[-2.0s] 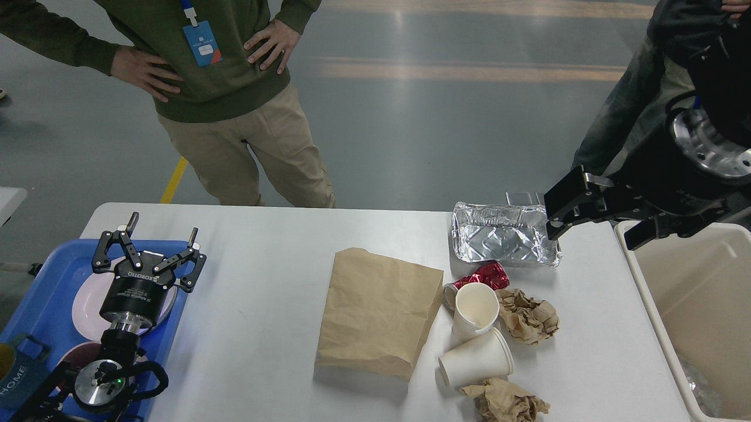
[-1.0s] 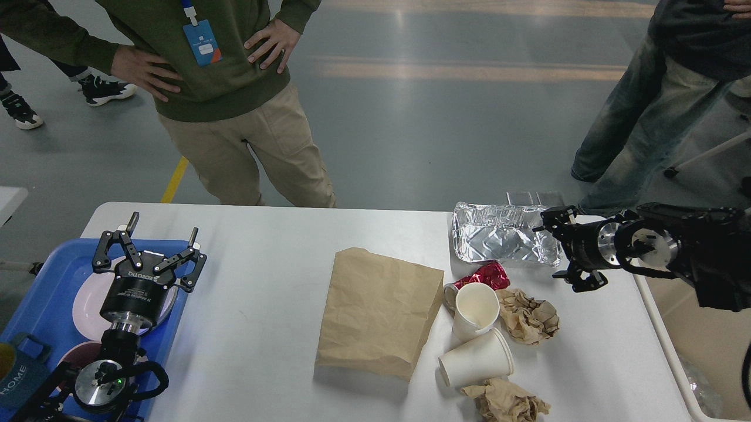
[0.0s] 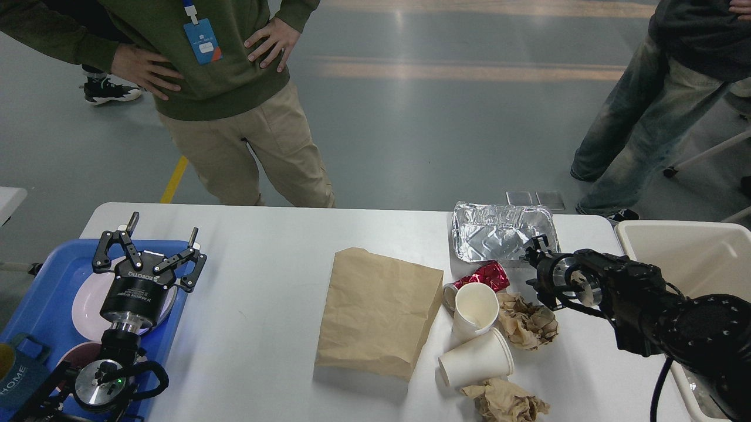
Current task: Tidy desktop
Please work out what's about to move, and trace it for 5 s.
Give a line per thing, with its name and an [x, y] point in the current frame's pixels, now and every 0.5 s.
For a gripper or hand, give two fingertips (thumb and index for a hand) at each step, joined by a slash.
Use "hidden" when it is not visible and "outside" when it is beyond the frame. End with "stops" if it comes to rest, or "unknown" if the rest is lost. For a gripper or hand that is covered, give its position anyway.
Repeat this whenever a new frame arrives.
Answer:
aluminum foil tray: [505, 233] [515, 240] [545, 239] [580, 244] [661, 253] [731, 299] [732, 340] [730, 356] hidden hidden hidden
crushed red can: [476, 284] [480, 301] stops
hand on the left: [168, 60]/[183, 76] [170, 59]/[185, 76] [180, 58]/[195, 74] [194, 56]/[209, 72] [202, 57]/[216, 71] [196, 60]/[210, 73] [192, 60]/[207, 74] [192, 58]/[207, 72] stops
hand on the right: [245, 45]/[249, 60] [246, 42]/[250, 57] [250, 36]/[255, 52] [255, 29]/[261, 44] [259, 26]/[266, 41] outside outside outside outside outside outside
robot's right gripper: [523, 260]/[527, 275] [539, 268]/[539, 268] [565, 248]/[565, 248] [645, 236]/[645, 236] [710, 249]/[710, 249] outside outside outside outside [733, 307]/outside [618, 252]/[691, 260]

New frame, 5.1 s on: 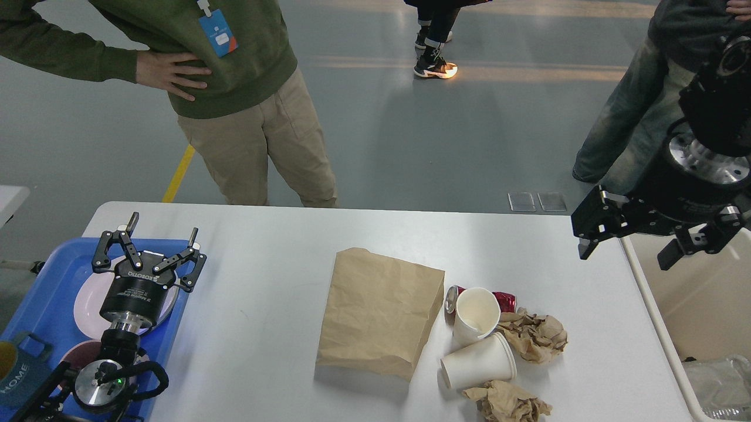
crumpled brown paper: [507, 402] [507, 402] [507, 402] [507, 402] [507, 402] [507, 402] [507, 402] [509, 402] [541, 378] [604, 328] [657, 282]
hand on the left: [197, 56]/[211, 71] [163, 60]/[177, 75] [156, 63]/[169, 80] [170, 62]/[185, 79] [189, 59]/[203, 75] [185, 55]/[199, 71] [181, 56]/[195, 73] stops
hand on the right: outside outside outside [273, 16]/[290, 41] [267, 21]/[272, 40] [259, 29]/[264, 45] [258, 33]/[263, 50] [261, 36]/[265, 54] stops
robot's right gripper: [597, 254]/[671, 260] [548, 255]/[629, 260] [548, 284]/[624, 293] [524, 352]/[587, 363] [499, 397]/[554, 407] [479, 402]/[532, 413] [478, 407]/[525, 419] outside outside [578, 356]/[578, 356] [635, 286]/[635, 286]

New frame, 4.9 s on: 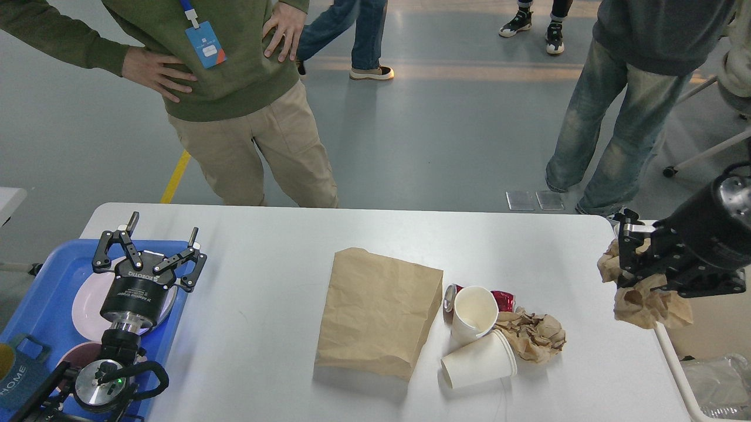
crumpled brown paper: [644, 286] [729, 258] hidden [726, 356] hidden hidden hidden hidden hidden hidden hidden
robot's right gripper: [627, 289]/[627, 289] [735, 253]/[735, 253] outside [728, 358]/[728, 358] [699, 355]/[750, 389] [714, 336]/outside [658, 297]/[719, 316] [570, 263]/[642, 267] [521, 248]/[599, 254] [517, 246]/[588, 256] [495, 283]/[548, 292]

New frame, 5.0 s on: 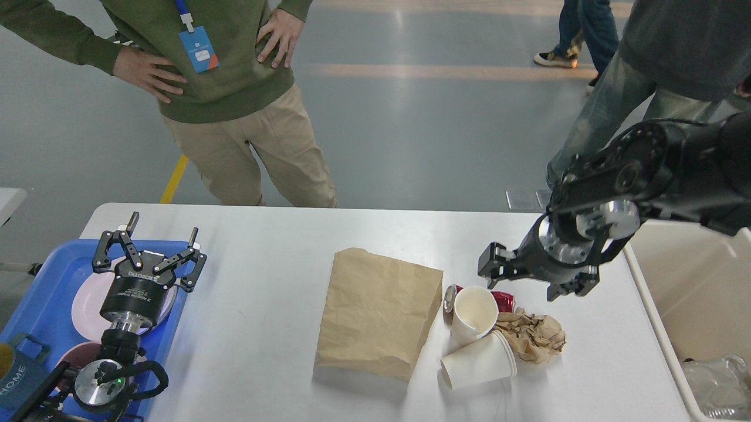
flat brown paper bag: [378, 313] [378, 313] [378, 313] [378, 314] [380, 317] [370, 281] [375, 234] [524, 193] [673, 177] [746, 257] [733, 327]
hand on the left: [171, 62]/[187, 80] [171, 62]/[187, 80] [171, 62]/[186, 81] [170, 62]/[185, 82] [170, 62]/[185, 82] [160, 63]/[171, 80] [134, 45]/[140, 58] [107, 15]/[102, 42] [112, 22]/[97, 69] [91, 22]/[81, 63] [34, 13]/[26, 27]
hand on the right: [257, 41]/[259, 62] [256, 41]/[259, 62] [256, 41]/[258, 62] [256, 41]/[258, 62] [256, 42]/[258, 62] [263, 52]/[273, 60] [243, 42]/[257, 44] [193, 13]/[207, 21] [195, 18]/[210, 26] [166, 27]/[169, 26] [115, 46]/[94, 26]
robot's right gripper: [494, 285]/[547, 294] [419, 300]/[468, 314] [394, 312]/[437, 332] [390, 319]/[425, 340] [397, 351]/[397, 351] [384, 350]/[384, 350] [392, 259]/[392, 259] [596, 188]/[596, 188] [713, 197]/[713, 197] outside outside

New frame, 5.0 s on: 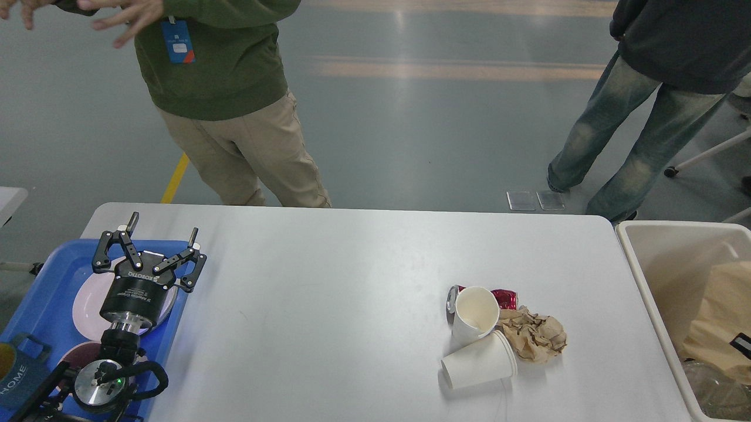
flat brown paper bag: [735, 326] [718, 346] [716, 361] [711, 356] [707, 351] stops
white paper cup: [474, 318] [474, 318] [474, 318] [474, 318] [474, 318] [474, 318] [474, 318] [474, 318] [474, 318] [484, 313] [521, 282]
hand on the left: [35, 12]/[28, 28] [12, 34]/[0, 16] [12, 37]/[0, 19] outside outside [115, 11]/[121, 29] [190, 32]/[189, 67] [208, 21]/[226, 49] [195, 29]/[231, 50] [195, 32]/[232, 54] [177, 45]/[204, 64]
hand on the right: [115, 46]/[94, 26] outside outside outside outside [224, 8]/[235, 23] [235, 26]/[255, 58] [194, 2]/[197, 38] [162, 17]/[188, 33] [167, 21]/[190, 36] [211, 32]/[222, 47]
robot's right gripper: outside [726, 388]/[728, 388] [702, 366]/outside [719, 319]/outside [638, 267]/[700, 285] [559, 254]/[629, 263] [529, 242]/[598, 252] [496, 286]/[550, 302] [485, 318]/[510, 328] [498, 322]/[498, 322] [498, 308]/[498, 308]

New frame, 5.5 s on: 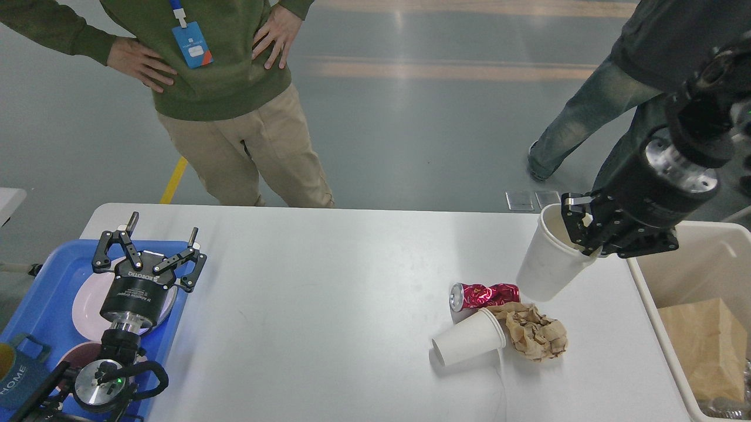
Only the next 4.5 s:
flat brown paper bag: [704, 348] [704, 348] [704, 348] [705, 351] [705, 350] [705, 349] [706, 347] [708, 343] [698, 326] [682, 304]
white paper cup: [556, 252] [643, 263] [719, 288] [717, 358] [728, 364] [716, 356] hidden hidden hidden hidden
white paper cup: [471, 338] [476, 351] [480, 361] [476, 350] [472, 341] [478, 354] [477, 354] [474, 344] [475, 347] [478, 355]
hand on the right: [253, 42]/[252, 57] [247, 49]/[246, 64] [243, 54]/[243, 68] [247, 54]/[246, 69] stops
robot's right gripper: [577, 260]/[577, 260] [637, 258]/[637, 258] [750, 303]/[750, 303] [732, 373]/[732, 373] [716, 364]/outside [731, 352]/outside [719, 339]/outside [630, 282]/[695, 303] [542, 250]/[613, 260] [531, 252]/[597, 262]

